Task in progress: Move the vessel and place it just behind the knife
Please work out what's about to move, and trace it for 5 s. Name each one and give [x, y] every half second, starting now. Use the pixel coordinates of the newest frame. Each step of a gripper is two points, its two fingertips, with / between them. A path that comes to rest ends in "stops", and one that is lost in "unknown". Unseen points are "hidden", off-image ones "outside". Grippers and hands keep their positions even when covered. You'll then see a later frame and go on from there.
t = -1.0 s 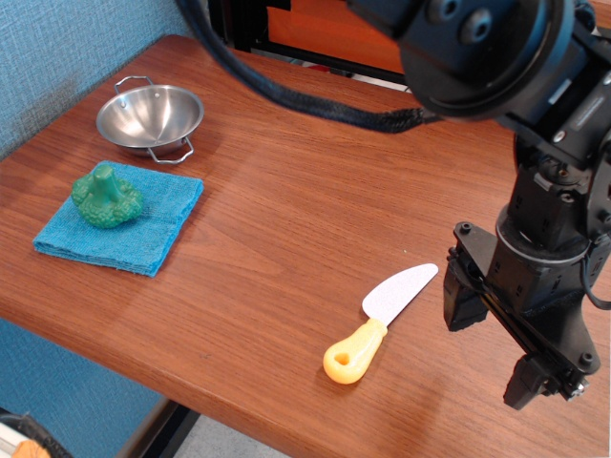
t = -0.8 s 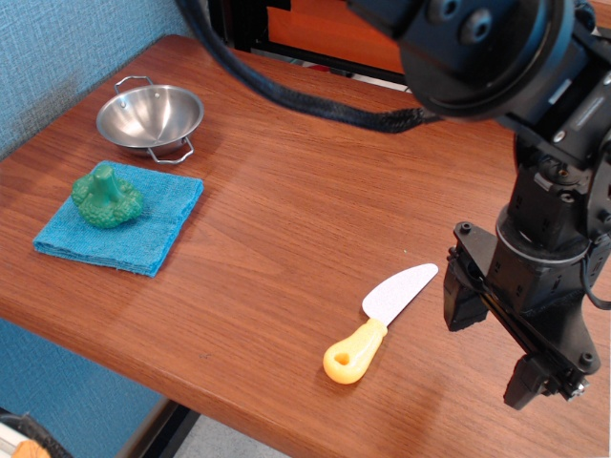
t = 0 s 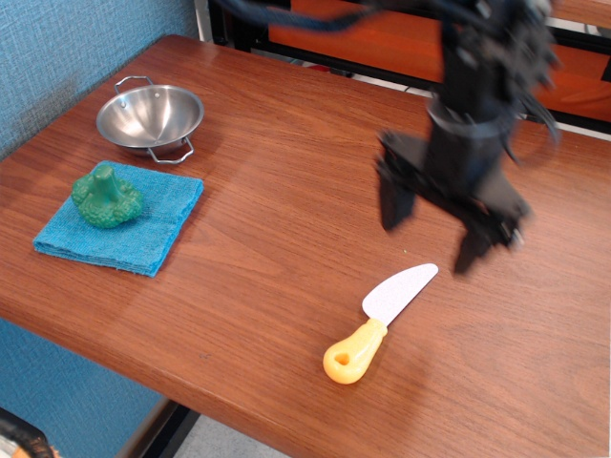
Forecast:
steel bowl with two handles: [151, 119] [151, 119] [151, 119] [151, 119] [151, 119] [149, 119] [137, 119] [160, 95] [223, 71] [323, 112] [455, 169]
black robot gripper: [389, 228]/[459, 273] [290, 155]/[354, 182] [222, 103]/[284, 127] [175, 108]/[234, 133] [167, 120]/[223, 144] [159, 127]/[199, 143] [172, 136]/[182, 145] [193, 117]/[205, 126] [261, 97]/[272, 108] [359, 142]/[372, 153] [482, 202]/[496, 215]

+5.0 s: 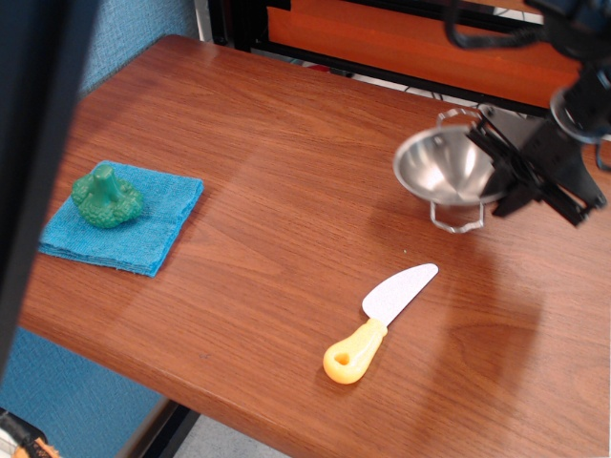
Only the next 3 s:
steel bowl with two handles: [455, 169] [468, 192] [474, 205] stops
black robot gripper: [482, 202]/[496, 215] [492, 225]/[507, 239] [492, 238]/[517, 259] [490, 224]/[546, 265] [465, 177]/[539, 206] [375, 166]/[448, 177] [275, 154]/[343, 153]

